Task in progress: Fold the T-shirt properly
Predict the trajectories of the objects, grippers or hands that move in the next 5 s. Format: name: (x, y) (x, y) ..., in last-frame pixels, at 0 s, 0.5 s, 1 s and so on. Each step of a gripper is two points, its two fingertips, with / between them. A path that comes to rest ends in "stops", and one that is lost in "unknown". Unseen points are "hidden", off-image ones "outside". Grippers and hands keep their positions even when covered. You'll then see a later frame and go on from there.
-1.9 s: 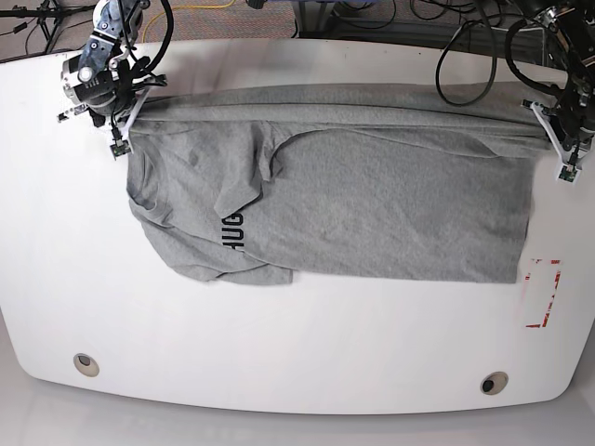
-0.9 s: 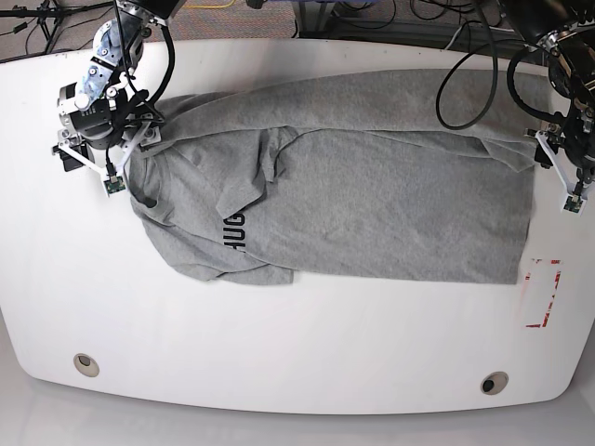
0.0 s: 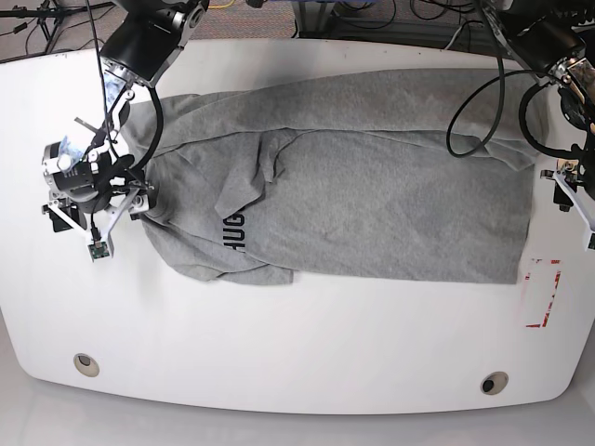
grey T-shirt: (339, 177) (339, 177) (339, 177) (339, 177) (339, 177) (339, 177) (339, 176) (339, 176) (338, 176) (337, 191) (336, 207)
robot's left gripper: (593, 222)/(564, 215) (589, 217)/(560, 210) (588, 212)/(559, 205) (588, 215)/(559, 209) (553, 234)/(526, 232) (553, 242)/(529, 247) (545, 244)/(523, 251) (512, 257)/(489, 264) (498, 258)/(497, 258) (506, 247)/(505, 247) (514, 268)/(512, 268)
robot's right gripper: (134, 221)/(89, 228) (165, 244)/(123, 246) (177, 240)/(140, 238) (178, 235)/(147, 233) (166, 231)/(164, 231) (168, 231)/(167, 231) (169, 231)/(167, 231) (169, 232)/(167, 231) (165, 230)/(163, 230) (147, 224)/(146, 224) (123, 228)/(121, 228)

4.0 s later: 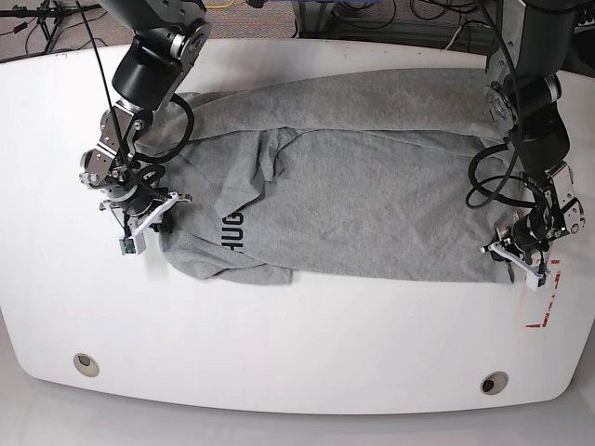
grey T-shirt: (338, 176) (337, 191) (336, 207) (331, 240) (312, 341) (297, 420) (300, 392) (309, 312) (313, 243) (316, 215) (307, 274)
robot's left gripper: (498, 258)/(497, 258) (506, 247)/(505, 247) (514, 268)/(512, 268) (551, 356)/(549, 356) outside outside outside (569, 368)/(567, 368) (552, 232)/(551, 232) (553, 244)/(552, 244) (561, 366)/(559, 366)
robot's right gripper: (165, 230)/(163, 230) (147, 224)/(146, 224) (123, 228)/(121, 228) (81, 291)/(78, 291) (26, 396)/(23, 396) outside outside (19, 297)/(17, 297) (60, 182)/(58, 182) (63, 185)/(61, 185) (41, 283)/(39, 284)

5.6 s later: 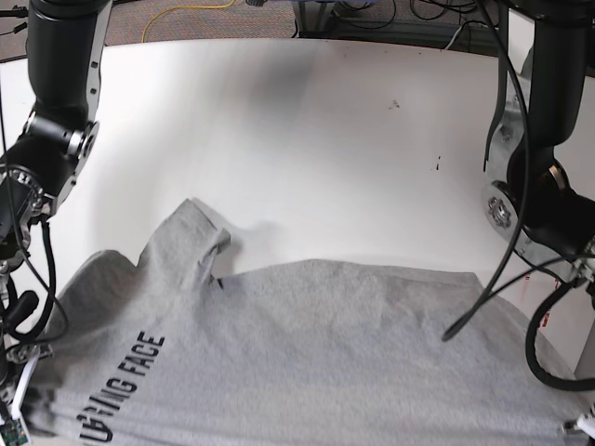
grey T-shirt: (293, 358) (297, 402) (296, 355) (303, 255) (314, 200) (309, 174) (304, 164) (302, 158) (302, 153) stops
robot's left gripper: outside outside (584, 444)/(582, 444) (547, 294)/(545, 294) (555, 197)/(554, 196) (541, 152)/(539, 152) (514, 152)/(513, 151) (516, 153)/(502, 148) (529, 175)/(502, 164) (516, 204)/(485, 190) (505, 178)/(474, 164)
robot's right gripper: outside outside outside (45, 239)/(43, 239) (79, 170)/(77, 170) (96, 122)/(94, 122) (100, 104)/(98, 105) (107, 95)/(94, 98) (117, 103)/(80, 112) (132, 140)/(94, 147) (124, 115)/(87, 123)

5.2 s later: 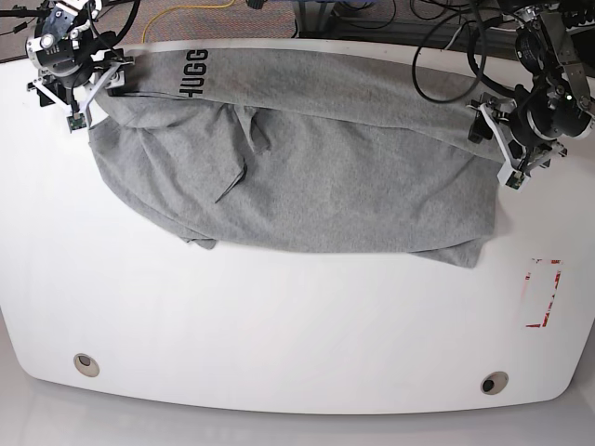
grey T-shirt: (302, 152) (302, 152) (302, 152) (307, 151) (314, 148) (319, 147) (319, 147) (318, 148) (310, 154) (296, 161) (288, 159)
robot's left gripper: (502, 161)/(472, 147) (501, 137)/(473, 124) (495, 139)/(467, 126) (502, 135)/(475, 122) (516, 131)/(488, 119) (518, 142)/(490, 131) (518, 146)/(490, 135) (518, 145)/(490, 134) (518, 145)/(489, 134) (499, 142)/(470, 131) (500, 147)/(472, 137)
robot's right gripper: (112, 97)/(75, 105) (116, 80)/(79, 89) (119, 94)/(82, 101) (111, 118)/(74, 124) (153, 91)/(116, 99) (158, 100)/(122, 108) (155, 99)/(120, 107) (145, 91)/(136, 92) (137, 106)/(128, 107) (100, 132)/(91, 133) (117, 125)/(71, 136)

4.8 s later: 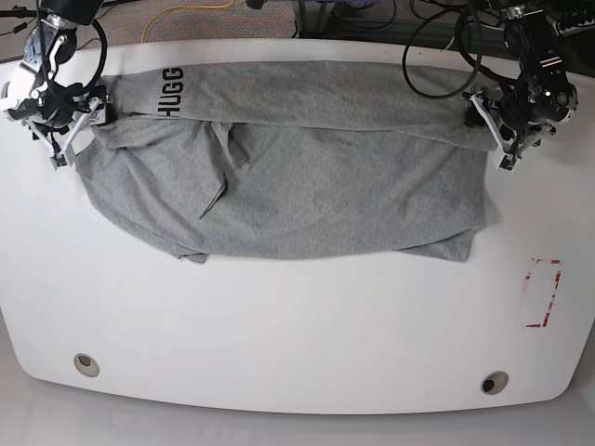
robot's left gripper: (499, 142)/(470, 132) (505, 155)/(476, 145) (515, 170)/(486, 159) (517, 216)/(486, 205) (520, 227)/(487, 216) (520, 226)/(488, 215) (520, 237)/(488, 227) (518, 245)/(486, 237) (508, 274)/(475, 278) (476, 263)/(445, 268) (449, 262)/(445, 262)
robot's right gripper: (105, 125)/(72, 131) (121, 141)/(71, 157) (123, 170)/(72, 182) (111, 226)/(64, 229) (119, 238)/(79, 234) (150, 225)/(109, 223) (138, 222)/(133, 221) (121, 222)/(119, 222) (139, 217)/(138, 218) (144, 217)/(143, 217) (146, 225)/(138, 227)

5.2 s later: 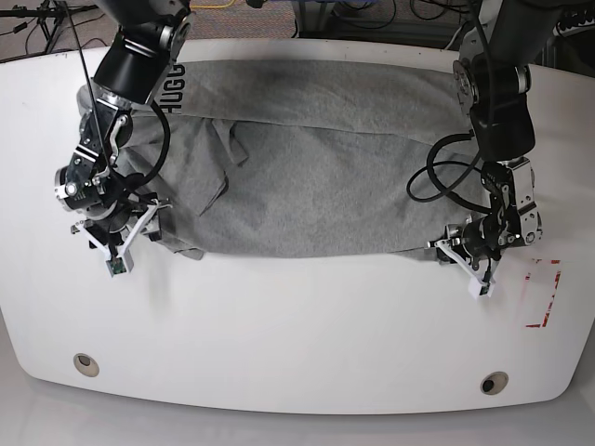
robot's left gripper: (445, 261)/(443, 261) (444, 259)/(441, 259) (451, 254)/(449, 254) (453, 254)/(451, 254) (463, 266)/(461, 266) (469, 264)/(467, 263) (468, 254)/(465, 253) (467, 247)/(465, 247) stops
robot's right gripper: (156, 241)/(128, 247) (173, 272)/(142, 275) (189, 248)/(163, 251) (183, 247)/(181, 248) (158, 264)/(155, 264) (173, 231)/(166, 234) (184, 231)/(146, 245) (176, 257)/(148, 263) (189, 267)/(163, 271) (189, 248)/(163, 252) (182, 235)/(180, 236)

